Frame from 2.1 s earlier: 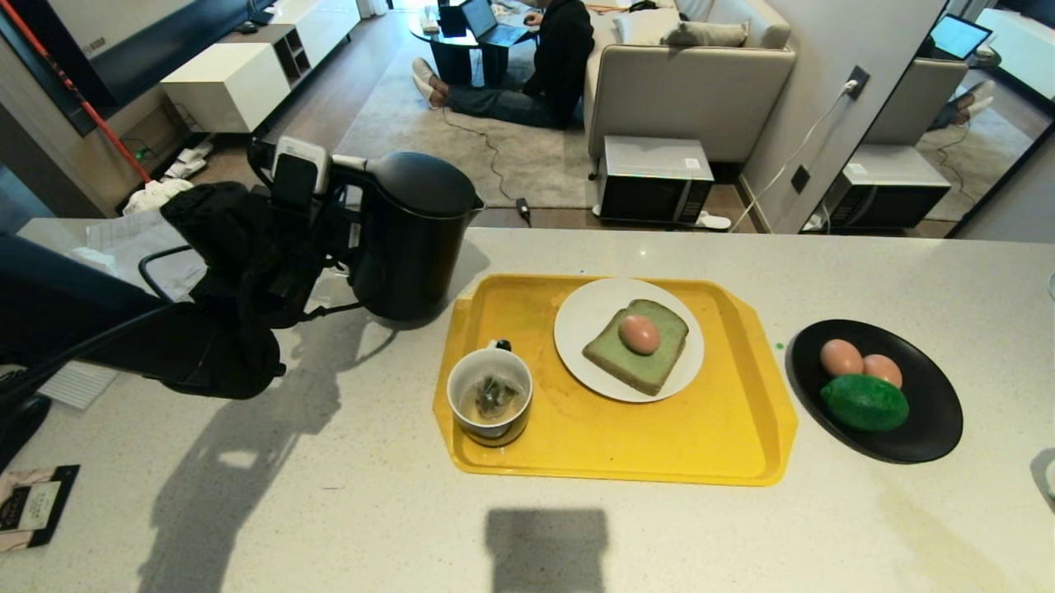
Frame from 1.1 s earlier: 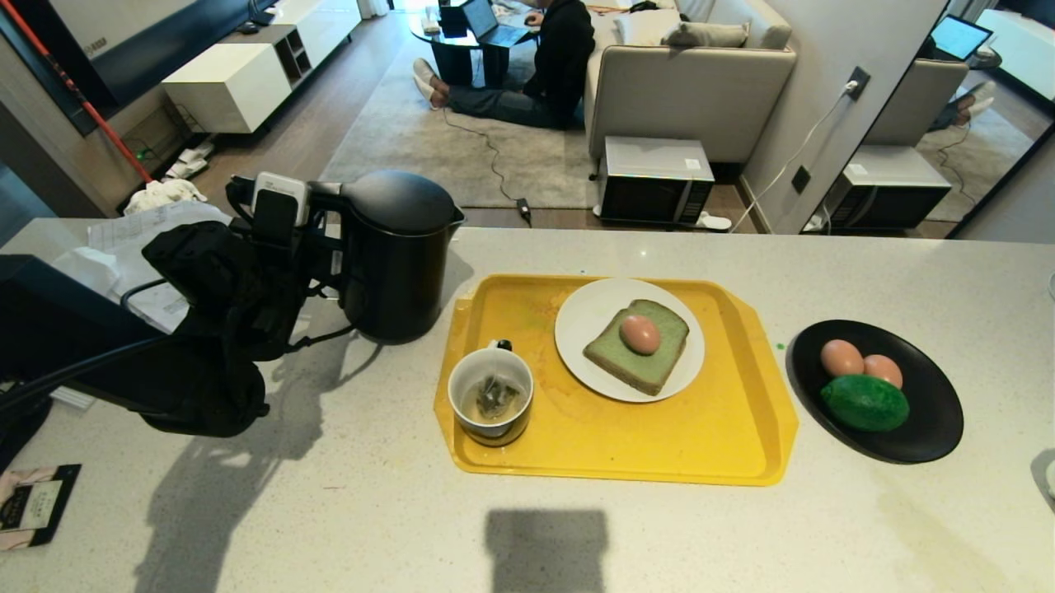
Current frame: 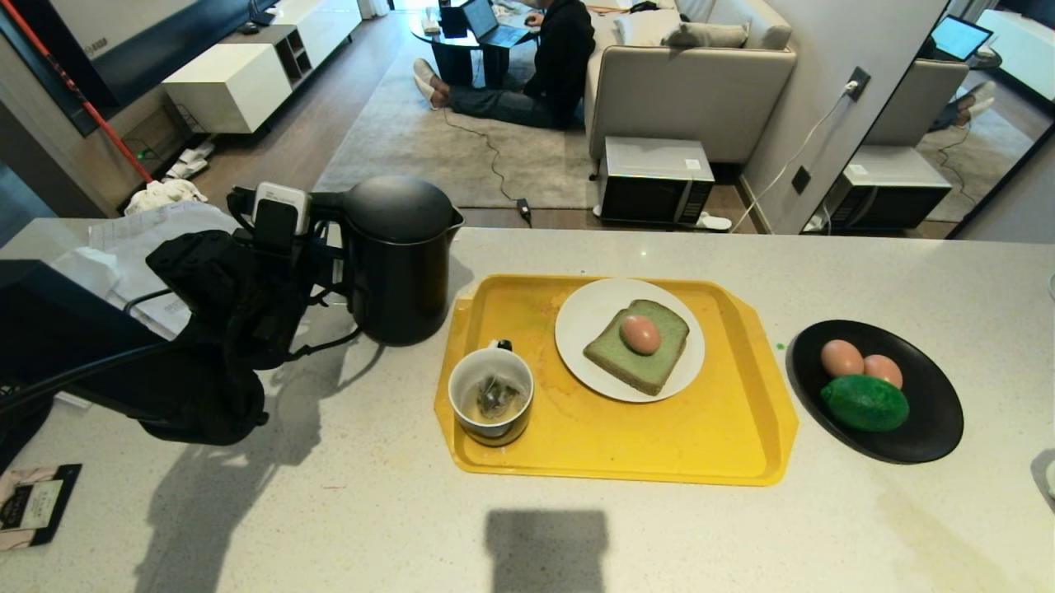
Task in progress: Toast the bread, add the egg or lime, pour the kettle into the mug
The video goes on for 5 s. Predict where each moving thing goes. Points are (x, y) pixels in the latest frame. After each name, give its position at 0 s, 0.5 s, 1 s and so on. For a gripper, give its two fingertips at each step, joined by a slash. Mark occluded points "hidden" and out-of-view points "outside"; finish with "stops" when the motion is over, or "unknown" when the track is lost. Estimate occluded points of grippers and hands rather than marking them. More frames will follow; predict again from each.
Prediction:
robot's left gripper: (311, 218)/(330, 223) (302, 231)/(331, 238) (277, 232)/(340, 246) (272, 256)/(347, 274) (265, 264)/(326, 279) (273, 242)/(275, 243) (276, 143)/(278, 144) (298, 119)/(300, 119) (315, 202)/(317, 202) (353, 199)/(355, 199) (378, 217)/(379, 217)

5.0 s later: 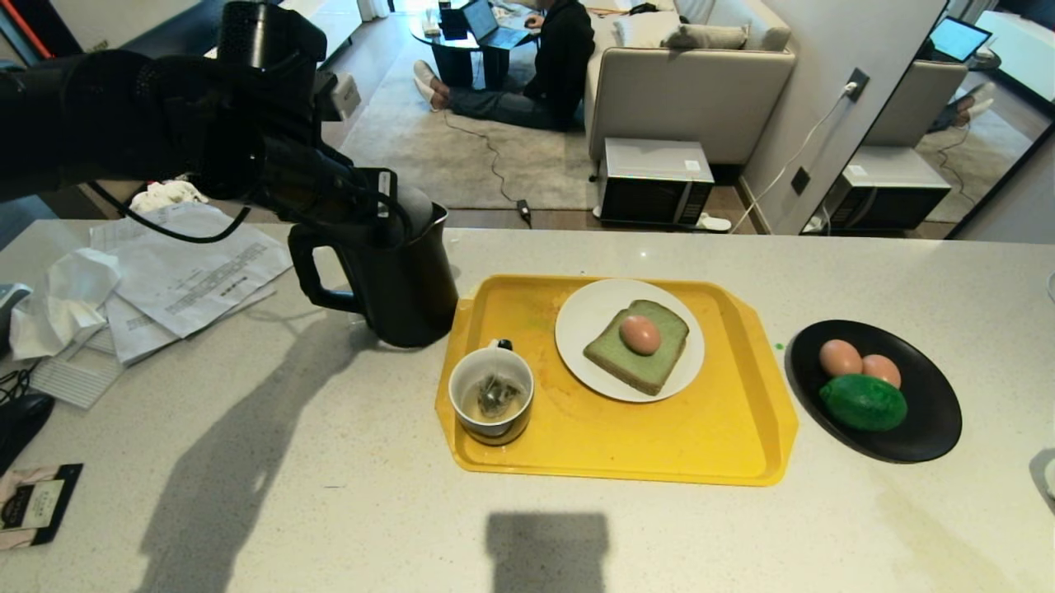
robot's left gripper: (378, 217)/(379, 217) (373, 208)/(375, 208) (290, 174)/(292, 174) (163, 249)/(165, 250) outside outside outside outside outside outside outside

